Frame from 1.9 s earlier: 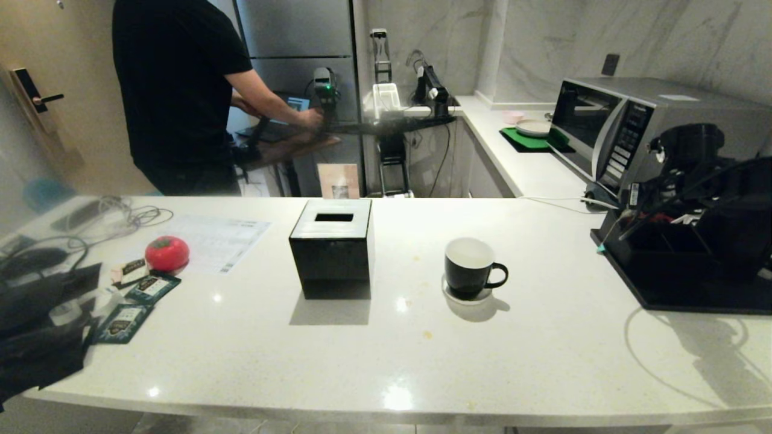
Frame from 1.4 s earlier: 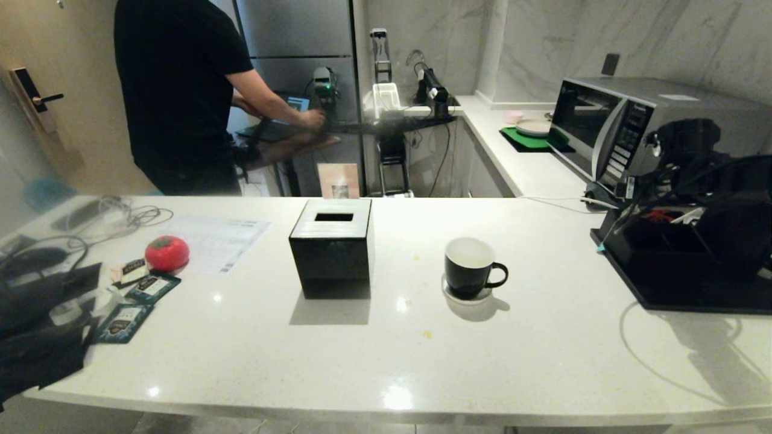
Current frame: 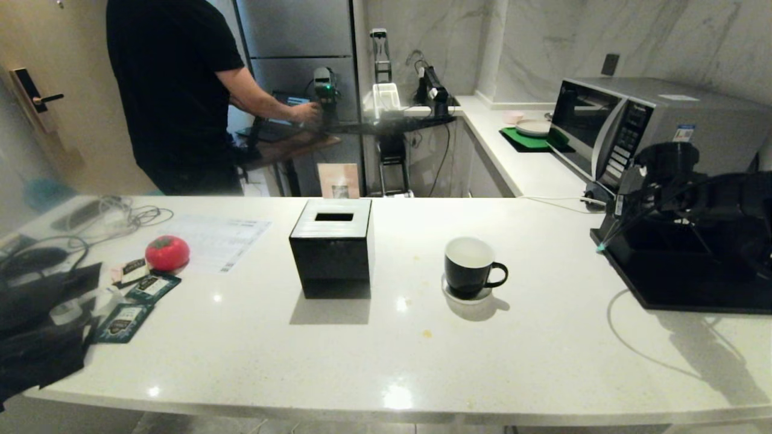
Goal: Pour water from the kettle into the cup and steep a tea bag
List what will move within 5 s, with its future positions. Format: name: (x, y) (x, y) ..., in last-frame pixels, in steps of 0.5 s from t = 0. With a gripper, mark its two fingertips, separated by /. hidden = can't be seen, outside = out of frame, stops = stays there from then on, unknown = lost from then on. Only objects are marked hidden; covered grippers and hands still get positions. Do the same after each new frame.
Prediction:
robot's right gripper: (607, 202)/(660, 207) (606, 204)/(658, 208) (606, 204)/(656, 208) (623, 204)/(637, 205) (627, 203)/(635, 204) (628, 200)/(637, 201) (631, 194)/(640, 195) (630, 197)/(638, 198) (627, 204)/(635, 204) (615, 204)/(643, 206) (607, 198)/(650, 202)

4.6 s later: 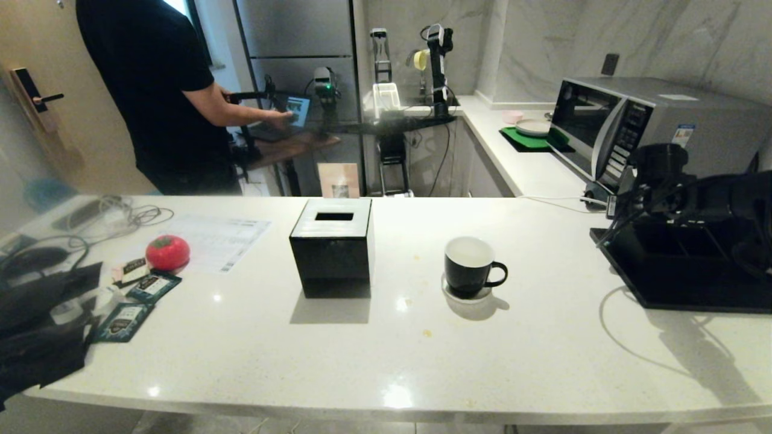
robot's right gripper: (612, 203)/(644, 206) (606, 198)/(651, 202) (605, 196)/(655, 200) (604, 197)/(656, 202) (605, 199)/(655, 203) (625, 200)/(634, 201) (629, 199)/(630, 200) (632, 193)/(634, 193) (638, 185)/(640, 185) (648, 178)/(650, 179) (661, 169)/(663, 170)

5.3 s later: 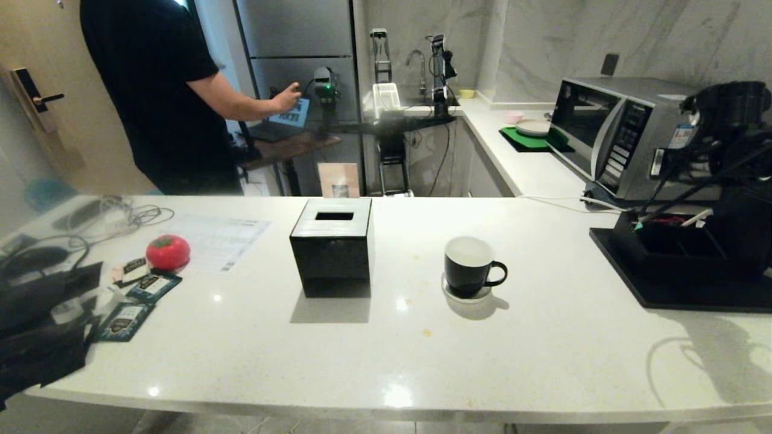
tea bag with green tag: hidden hidden hidden hidden hidden (651, 147) (642, 147) (629, 145) (621, 143) (609, 142) (591, 137)
robot's right gripper: (670, 160)/(672, 160) (681, 145)/(684, 145) (683, 134)/(686, 134) (676, 119)/(679, 119) (672, 114)/(675, 114) (666, 111)/(669, 112) (642, 115)/(644, 115) (629, 116)/(631, 116) (619, 113)/(621, 113) (609, 112)/(612, 112) (589, 108)/(591, 108)

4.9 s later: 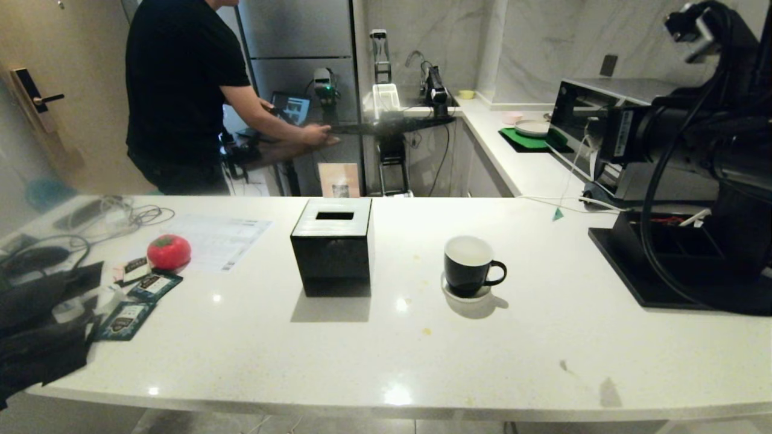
tea bag with green tag: (596, 140) (577, 129) (556, 130) (551, 130) (552, 128) (552, 124) (551, 117) (552, 107) (549, 99) (541, 97) (534, 96)
robot's left gripper: outside outside outside outside outside (32, 346)/(34, 346) (133, 241)/(135, 241) (245, 197)/(246, 197) (334, 166)/(335, 166) (372, 168)/(373, 168) (398, 174)/(399, 174)
robot's right gripper: (594, 110)/(596, 110) (575, 96)/(577, 96) (555, 97)/(557, 97) (550, 101)/(552, 101) (551, 98)/(553, 98) (552, 95)/(554, 95) (552, 83)/(554, 83) (552, 77)/(554, 77) (551, 65)/(554, 65) (547, 67)/(550, 67) (532, 63)/(535, 63)

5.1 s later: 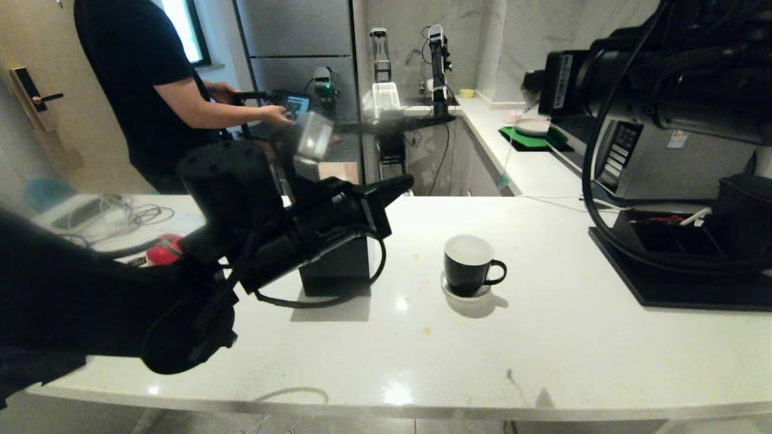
tea bag with green tag: (532, 95) (536, 95) (531, 99) (524, 103) (513, 104) (501, 100) (496, 103) (490, 107) (487, 116) stops
robot's left gripper: (408, 175)/(409, 175) (426, 184)/(438, 185) (433, 177)/(476, 184) (433, 197)/(486, 210) (435, 199)/(493, 219) (431, 191)/(492, 215) (427, 186)/(488, 211) (425, 186)/(487, 211) (429, 189)/(491, 214) (433, 192)/(496, 219) (446, 199)/(479, 213)
robot's right gripper: (530, 62)/(532, 62) (533, 61)/(536, 61) (532, 63)/(535, 63) (520, 70)/(522, 69) (510, 68)/(513, 68) (500, 62)/(502, 62) (493, 54)/(496, 54) (484, 68)/(487, 67) (482, 74)/(485, 74) stops

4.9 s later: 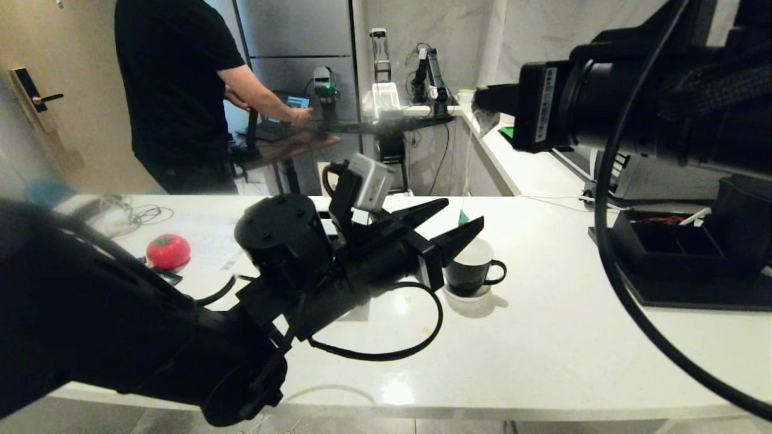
tea bag with green tag: (485, 117) (485, 117) (483, 130) (486, 153) (493, 170) (501, 178) (504, 185) (490, 211) (463, 251) (461, 263) (472, 257)
robot's left gripper: (444, 198)/(481, 214) (461, 205)/(462, 206) (460, 205)/(461, 205) (458, 200)/(460, 201) stops
robot's right gripper: (480, 74)/(483, 73) (480, 75)/(483, 75) (478, 85)/(481, 84) (477, 112)/(480, 112) (485, 140)/(488, 140) (496, 142)/(498, 142) (498, 155)/(500, 154) (498, 165)/(500, 164) (489, 163)/(512, 160) (482, 162)/(532, 155) (496, 141)/(559, 136)

